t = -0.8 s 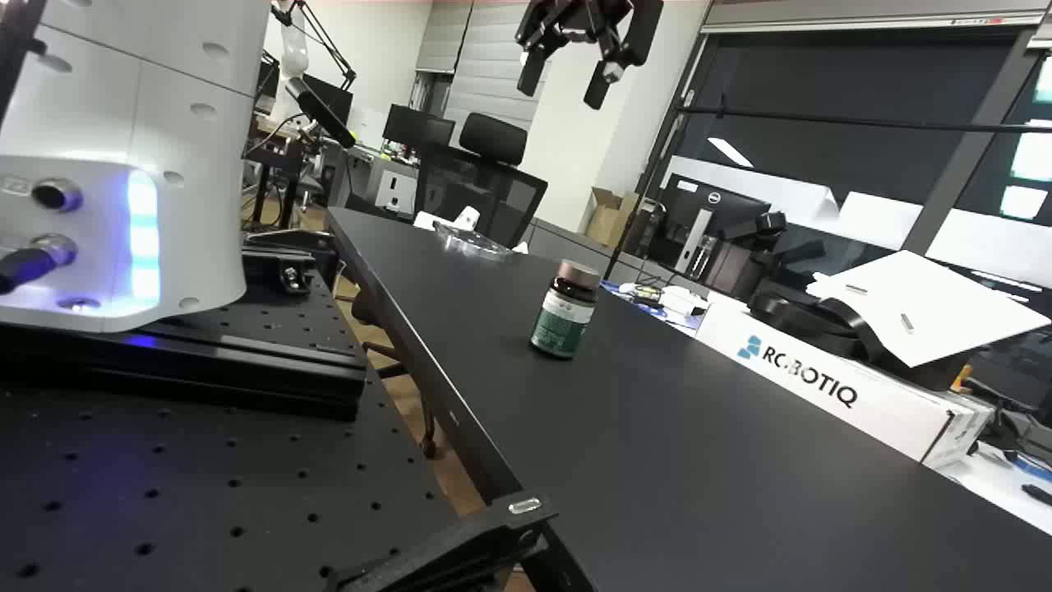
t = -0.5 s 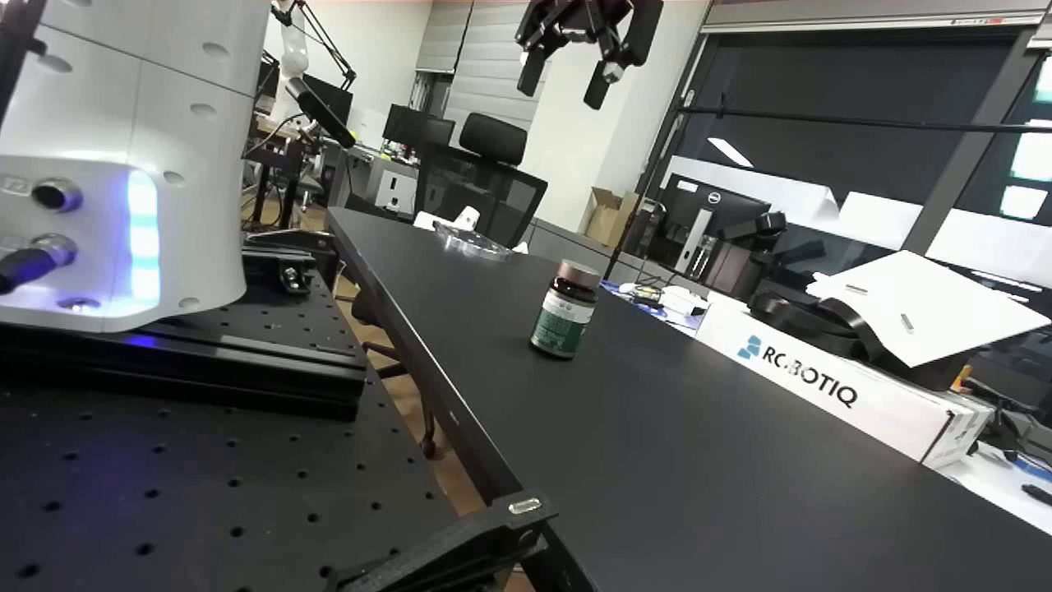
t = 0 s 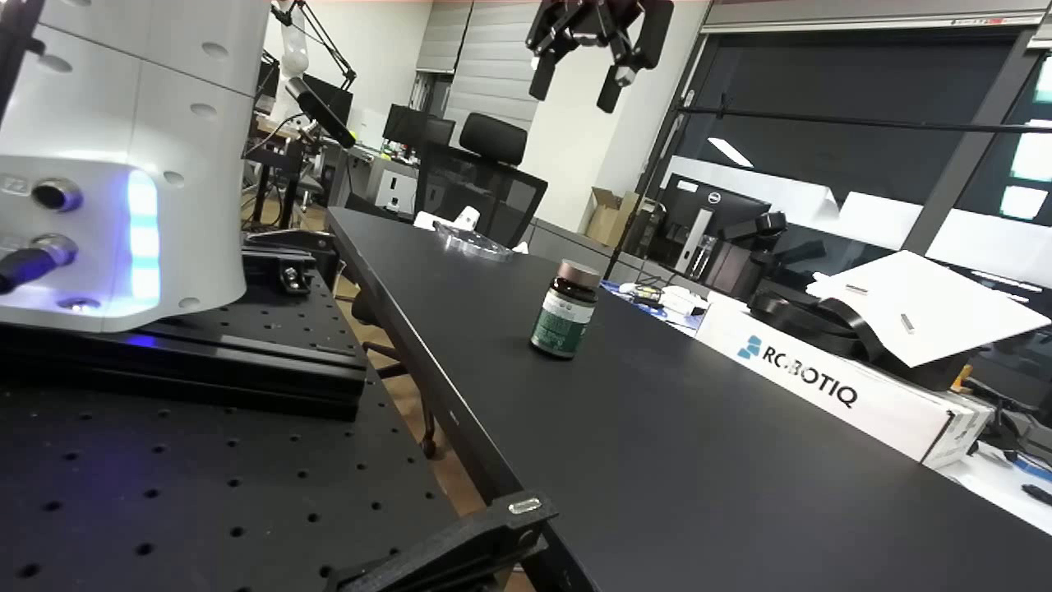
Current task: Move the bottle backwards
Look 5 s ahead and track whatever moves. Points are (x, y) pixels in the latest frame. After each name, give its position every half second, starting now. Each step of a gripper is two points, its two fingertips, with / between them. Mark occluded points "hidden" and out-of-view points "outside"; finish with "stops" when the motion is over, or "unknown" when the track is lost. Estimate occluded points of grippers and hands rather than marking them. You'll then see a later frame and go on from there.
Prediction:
brown bottle with green label: (565, 311) (565, 311) (565, 311) (565, 311) (572, 291) (580, 266) (579, 273) (710, 281) (787, 293) (781, 330) (783, 354)
black two-finger gripper: (536, 97)/(605, 110) (545, 160)/(608, 179) (554, 223)/(612, 247) (558, 258)/(606, 281) (565, 247)/(607, 266) (573, 223)/(616, 241) (572, 230)/(613, 248) (697, 243)/(744, 256) (774, 258)/(817, 268) (771, 295)/(813, 308) (775, 319)/(816, 334)

